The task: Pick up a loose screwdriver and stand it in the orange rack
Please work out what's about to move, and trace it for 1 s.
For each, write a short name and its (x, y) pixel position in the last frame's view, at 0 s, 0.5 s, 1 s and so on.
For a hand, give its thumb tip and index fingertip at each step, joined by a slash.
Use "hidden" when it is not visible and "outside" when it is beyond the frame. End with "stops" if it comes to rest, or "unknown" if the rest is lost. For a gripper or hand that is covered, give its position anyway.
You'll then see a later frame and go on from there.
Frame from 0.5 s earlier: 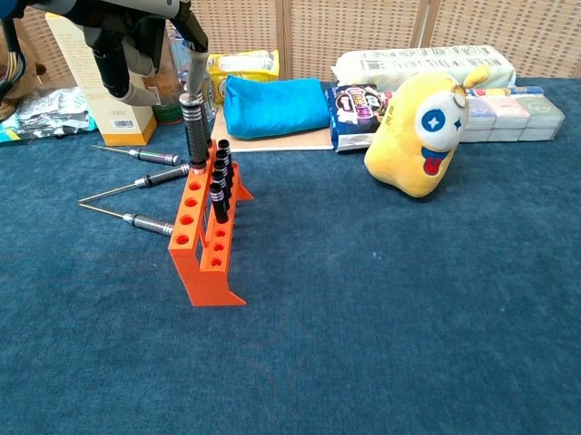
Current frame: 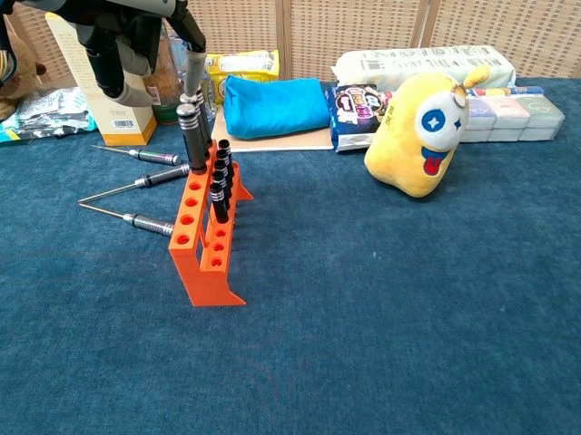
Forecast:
five-fingered robot hand: (153, 101)/(190, 97) (133, 88)/(186, 64) outside

